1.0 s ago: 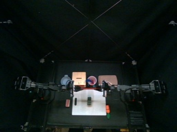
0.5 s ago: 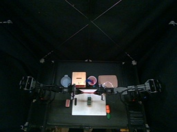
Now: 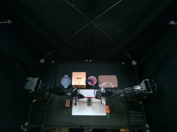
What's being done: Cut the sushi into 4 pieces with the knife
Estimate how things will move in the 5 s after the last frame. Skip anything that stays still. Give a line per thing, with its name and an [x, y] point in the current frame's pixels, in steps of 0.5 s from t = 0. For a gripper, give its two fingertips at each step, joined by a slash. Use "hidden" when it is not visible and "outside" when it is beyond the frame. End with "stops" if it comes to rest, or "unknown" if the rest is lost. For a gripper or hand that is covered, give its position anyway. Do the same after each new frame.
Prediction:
red toy knife: [90, 97] [89, 98] [90, 98] [90, 98] [89, 98] [89, 98] [89, 97] [89, 99] [89, 100] stops
left gripper: [85, 98]/[85, 97] [85, 98]/[85, 97] [85, 99]/[85, 98] [85, 99]/[85, 98] [85, 99]/[85, 98] [85, 98]/[85, 97] [86, 98]/[86, 96] [86, 100]/[86, 98] [86, 100]/[86, 99] stops
right gripper: [95, 98]/[95, 97] [94, 98]/[94, 97] [94, 99]/[94, 98] [94, 99]/[94, 98] [93, 99]/[93, 98] [92, 98]/[92, 97] [92, 97]/[92, 96] [93, 99]/[93, 98] [93, 100]/[93, 99] [92, 101]/[92, 100] [92, 101]/[92, 100]

